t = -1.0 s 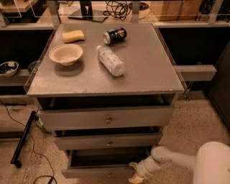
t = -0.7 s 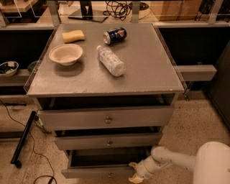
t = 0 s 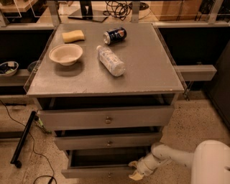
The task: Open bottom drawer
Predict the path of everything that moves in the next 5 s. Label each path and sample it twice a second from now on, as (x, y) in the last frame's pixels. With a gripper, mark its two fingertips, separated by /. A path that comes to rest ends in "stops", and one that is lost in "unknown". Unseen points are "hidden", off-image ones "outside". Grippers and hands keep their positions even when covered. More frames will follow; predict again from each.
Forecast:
robot gripper with yellow fingers: (129, 165)/(129, 176) (129, 165)/(129, 176) (129, 165)/(129, 175) (129, 164)/(132, 179) (129, 162)/(138, 183) (130, 160)/(136, 183) (131, 159)/(134, 183) (132, 158)/(132, 183) (132, 159)/(132, 183) (132, 161)/(131, 183) (132, 163)/(131, 179)

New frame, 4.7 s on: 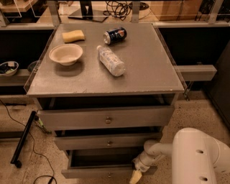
robot gripper with yellow fingers: (132, 161)/(131, 183) (132, 165)/(131, 177) (132, 165)/(131, 174) (131, 165)/(130, 174) (129, 165)/(129, 172) (129, 165)/(129, 172) (130, 165)/(129, 170) (130, 168)/(130, 172) (130, 170)/(130, 173) (130, 174)/(131, 176) (131, 176)/(131, 179)

